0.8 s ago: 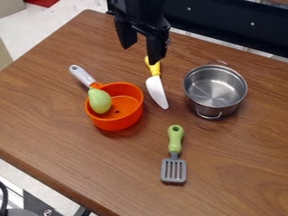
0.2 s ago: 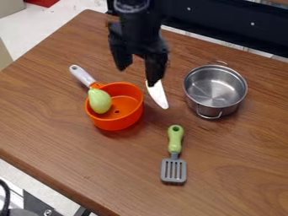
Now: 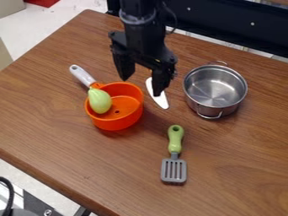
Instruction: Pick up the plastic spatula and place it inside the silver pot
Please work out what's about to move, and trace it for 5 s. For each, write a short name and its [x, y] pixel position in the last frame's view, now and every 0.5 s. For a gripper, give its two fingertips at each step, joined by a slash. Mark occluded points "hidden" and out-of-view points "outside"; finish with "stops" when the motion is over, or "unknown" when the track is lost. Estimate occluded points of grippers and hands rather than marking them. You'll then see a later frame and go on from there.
green-handled grey spatula: [174, 156] [174, 156] [174, 156] [174, 156] [178, 158] [181, 151] [185, 122] [195, 94] [207, 80] [218, 79] [223, 83]
black robot gripper: [126, 79]/[158, 94] [138, 100]/[177, 109] [148, 122]/[189, 129] [163, 136]/[204, 143] [171, 147]/[200, 152] [174, 144]/[196, 148] [177, 118]/[198, 122] [186, 92]/[206, 93] [197, 78]/[216, 78] [209, 76]/[226, 76] [213, 76]/[232, 76]

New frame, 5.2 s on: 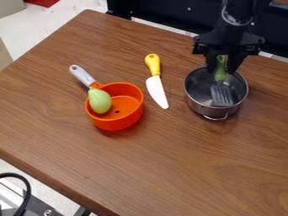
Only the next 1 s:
black robot gripper: [210, 73]/[231, 73] [198, 71]/[231, 70] [189, 69]/[225, 69]

